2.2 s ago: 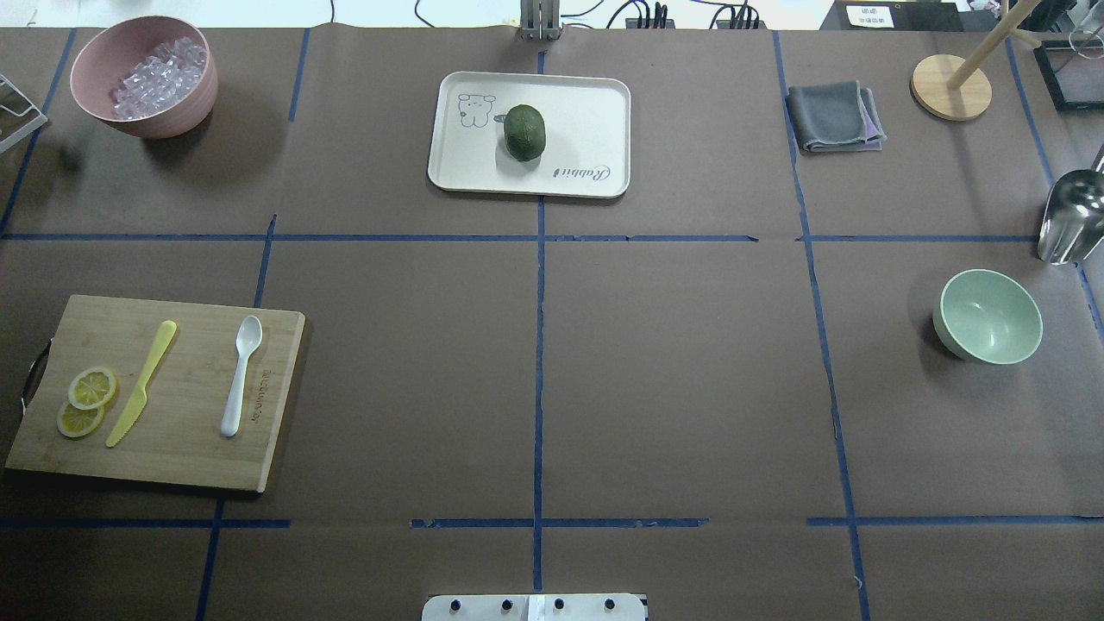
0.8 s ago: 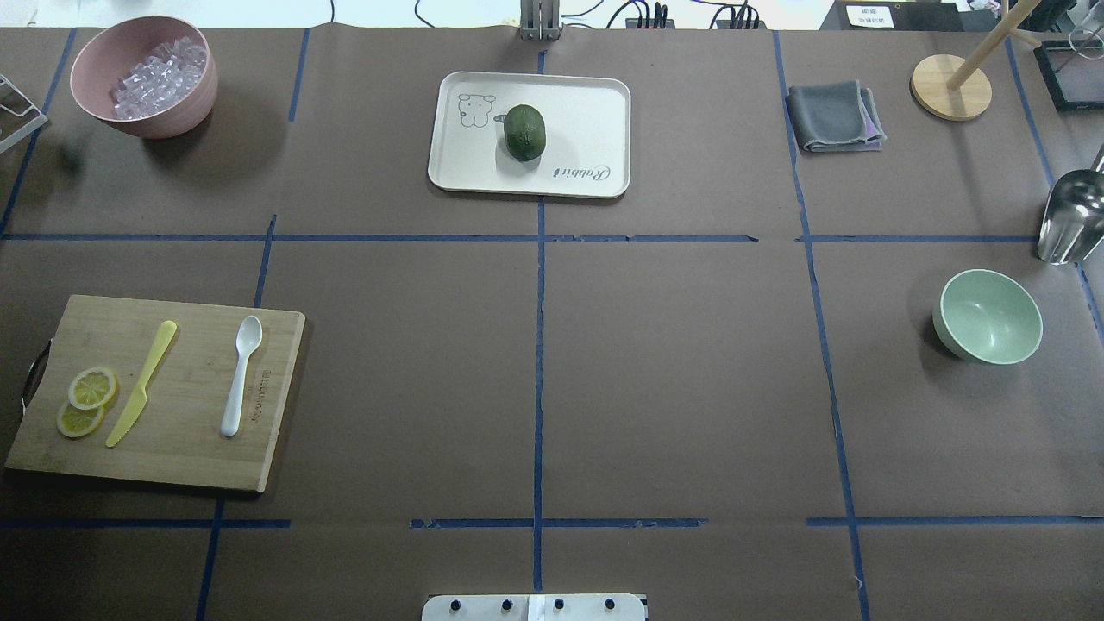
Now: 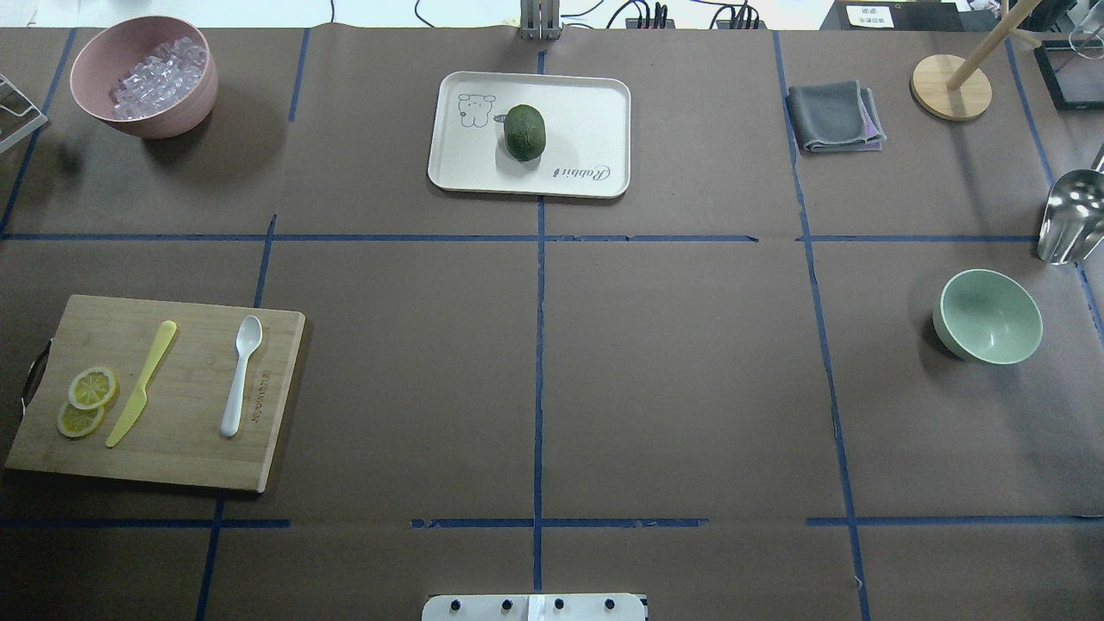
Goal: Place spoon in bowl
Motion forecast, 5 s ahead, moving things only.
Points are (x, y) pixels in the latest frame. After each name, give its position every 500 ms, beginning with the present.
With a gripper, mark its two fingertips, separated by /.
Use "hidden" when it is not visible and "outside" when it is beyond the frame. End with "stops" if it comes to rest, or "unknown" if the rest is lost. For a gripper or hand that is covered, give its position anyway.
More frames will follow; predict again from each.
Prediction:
mint green bowl: (988, 316) (988, 316) (988, 316) (975, 297) (948, 260) (921, 223) (753, 258) (583, 295) (536, 312) (528, 323) (527, 328)
robot's right gripper: outside (1034, 297)/(1095, 302) (1007, 317)/(1067, 320) (1007, 321)/(1028, 322) (1015, 313)/(1019, 314) (959, 245)/(962, 246) (778, 260)/(781, 261) (607, 315)/(610, 316) (572, 321)/(575, 322) (566, 337)/(570, 339) (561, 327)/(582, 333)

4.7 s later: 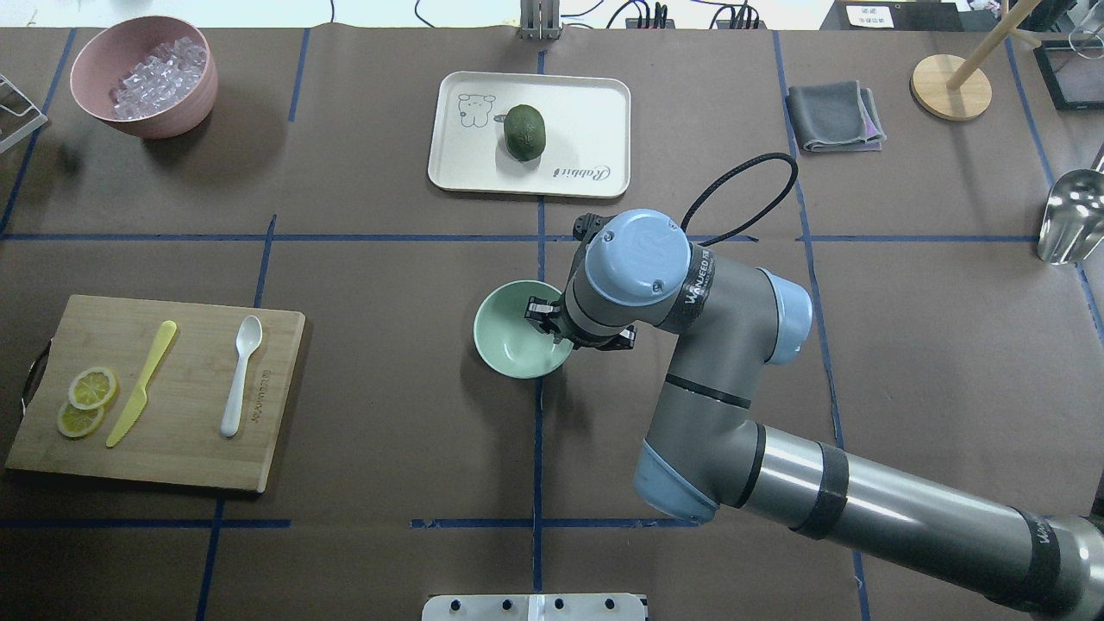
robot's left gripper: outside outside outside outside (97, 293)/(169, 290) (185, 357)/(253, 356) (208, 376)/(272, 376) (215, 377)/(274, 377) stops
robot's right gripper: (563, 335)/(575, 338) (556, 321)/(587, 330) (548, 284)/(612, 305) (615, 243)/(681, 263) (727, 195)/(801, 201) (854, 165)/(928, 164) (883, 166)/(956, 163) stops

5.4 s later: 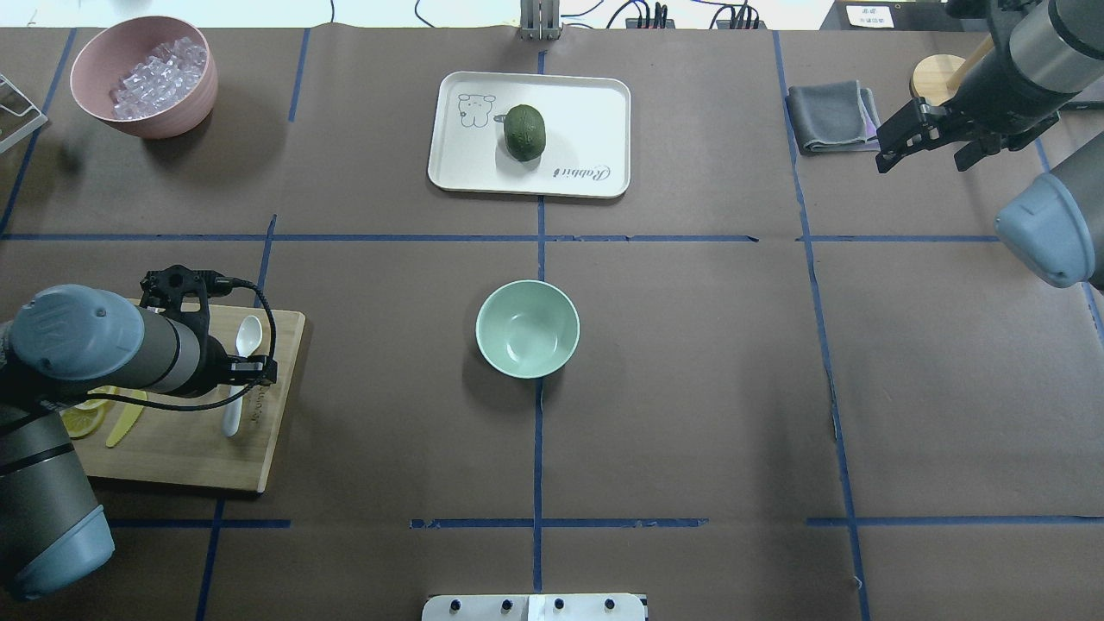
white plastic spoon: (242, 373) (242, 373) (240, 370) (270, 340) (384, 336) (492, 348) (535, 354) stops
robot's left gripper: (220, 378)/(268, 377) (227, 378)/(263, 377) (240, 376)/(251, 376) (246, 350)/(258, 348) (379, 328)/(391, 323) (505, 350)/(516, 345) (532, 354)/(544, 349) (525, 354)/(551, 343) (491, 347)/(556, 320) (326, 290)/(399, 280) (136, 235)/(209, 236)
robot's right gripper: (882, 166)/(956, 164) (882, 166)/(956, 164) (882, 166)/(956, 164) (884, 167)/(958, 164) (893, 166)/(966, 163) (898, 169)/(972, 166) (900, 170)/(974, 167) (901, 168)/(975, 166) (908, 168)/(982, 165) (1019, 190)/(1090, 179) outside

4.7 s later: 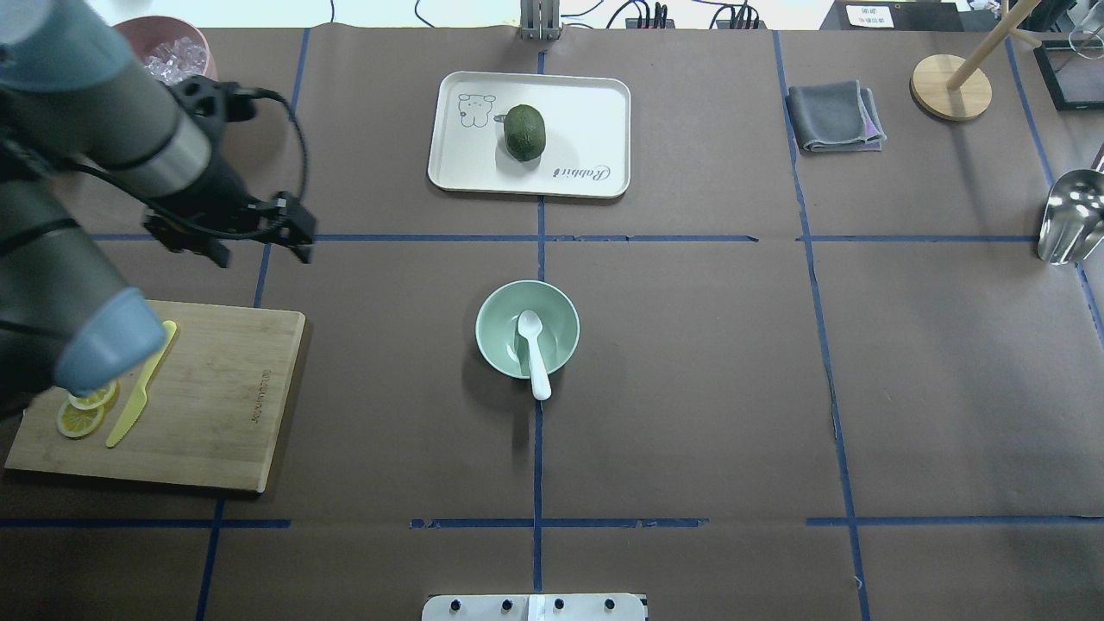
robot's left gripper: (236, 262)/(310, 258) (61, 216)/(134, 221) outside/(18, 215) outside outside outside outside stops

